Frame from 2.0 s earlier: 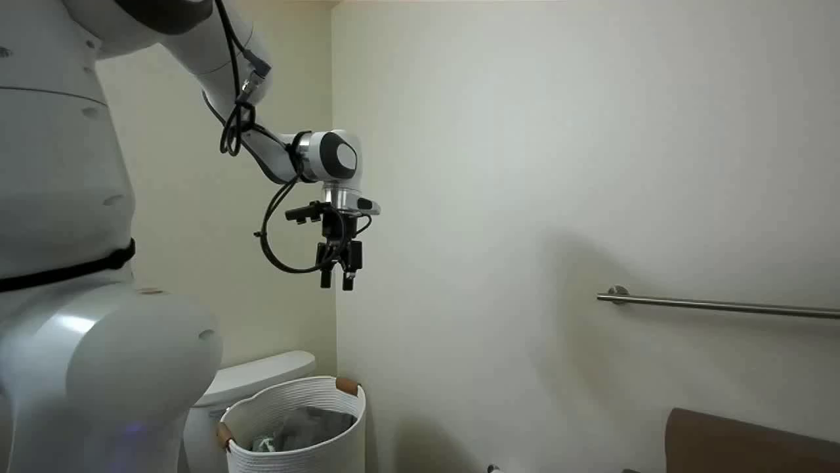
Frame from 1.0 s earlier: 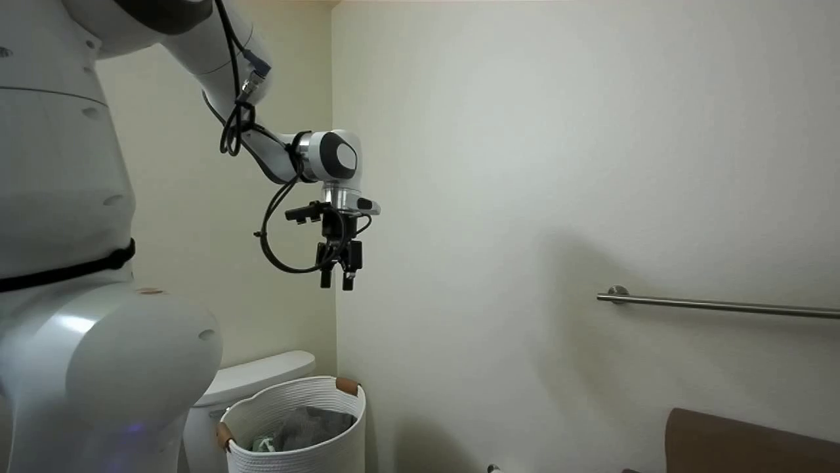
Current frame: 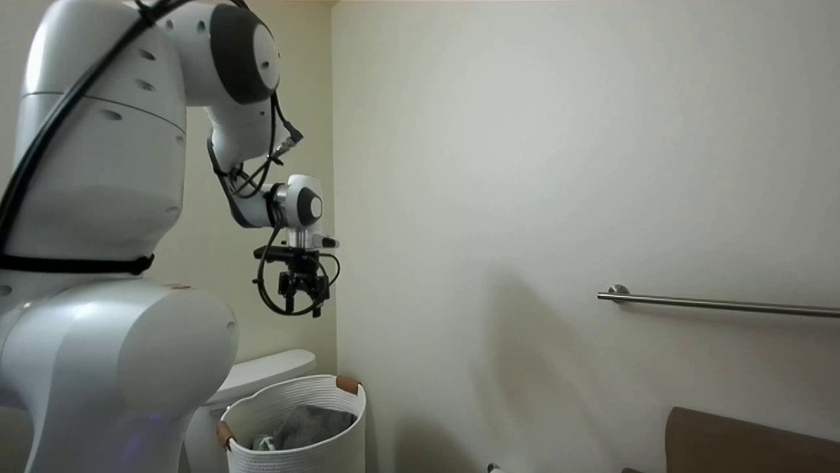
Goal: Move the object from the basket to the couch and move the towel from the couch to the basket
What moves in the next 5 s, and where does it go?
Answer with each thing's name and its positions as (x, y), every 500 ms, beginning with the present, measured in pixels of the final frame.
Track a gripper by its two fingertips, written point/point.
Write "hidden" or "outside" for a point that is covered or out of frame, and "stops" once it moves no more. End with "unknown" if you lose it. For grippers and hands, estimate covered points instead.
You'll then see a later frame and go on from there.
gripper: (316, 318)/(291, 313) (313, 328)/(289, 323) (323, 315)/(296, 315) (315, 338)/(286, 338) (305, 365)/(275, 364) (292, 394)/(261, 391) (291, 427)/(262, 423) (292, 414)/(267, 416) (302, 444)/(279, 450) (298, 454)/(285, 455) (287, 458)/(283, 458)

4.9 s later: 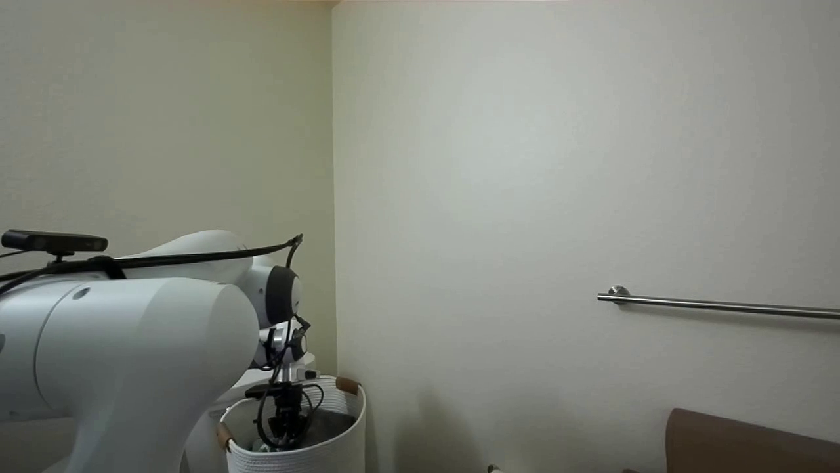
dark gray garment: (314, 431) (318, 428) (323, 398) (335, 352) (372, 330) (408, 321) (419, 322) (426, 342) (478, 363) (540, 382) (577, 394)
pale green cloth: (266, 449) (271, 443) (290, 411) (312, 363) (341, 340) (371, 329) (380, 330) (385, 350) (428, 371) (480, 390) (512, 402)
gripper: (291, 455)/(286, 455) (288, 448)/(285, 447) (311, 384)/(308, 384) (327, 329)/(323, 328) (356, 297)/(353, 297) (392, 288)/(389, 289) (405, 290)/(402, 291) (407, 308)/(404, 309) (451, 318)/(448, 318) (505, 329)/(502, 329) (596, 348)/(592, 348)

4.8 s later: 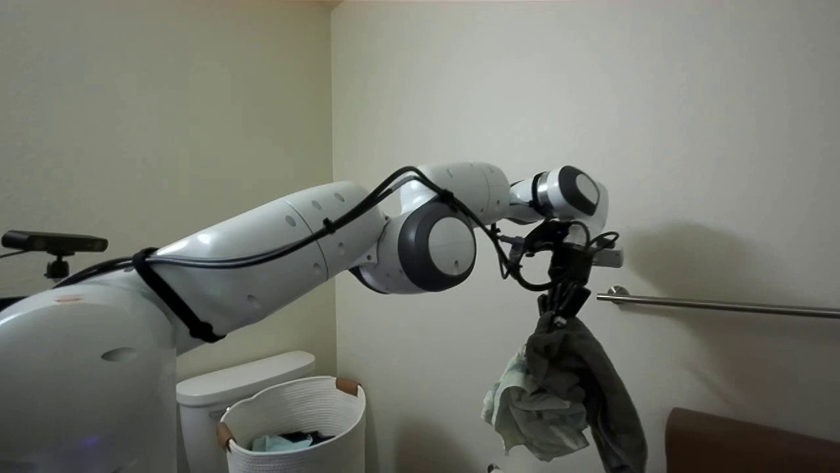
gripper: (550, 338)/(547, 339) (706, 370)/(701, 370) outside outside outside outside outside outside outside outside outside

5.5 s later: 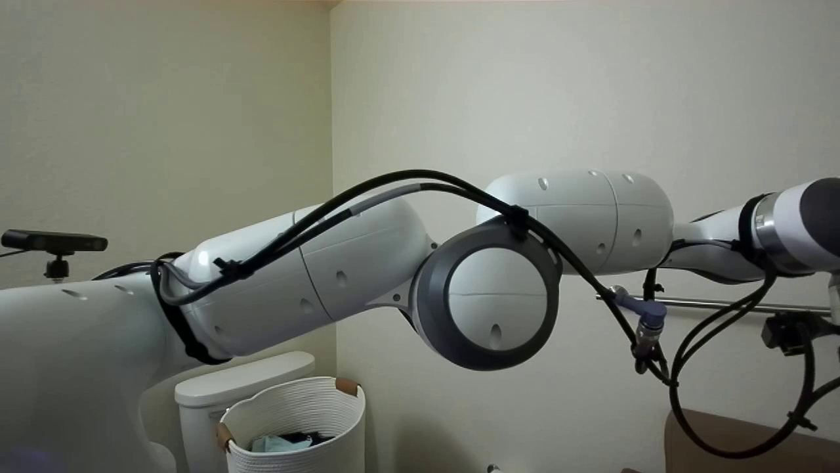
gripper: outside (713, 379)/(719, 379) (696, 369)/(706, 372) (732, 391)/(743, 392) outside outside outside outside outside outside outside

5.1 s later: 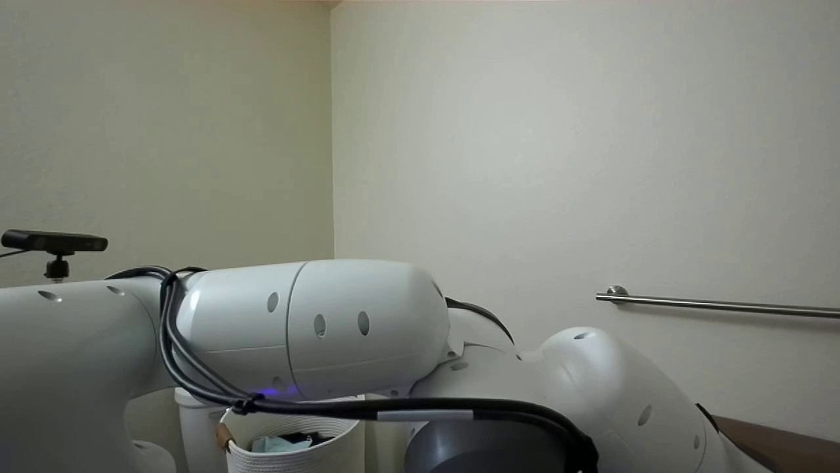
gripper: outside outside outside outside outside outside outside outside/(708, 455) outside outside outside

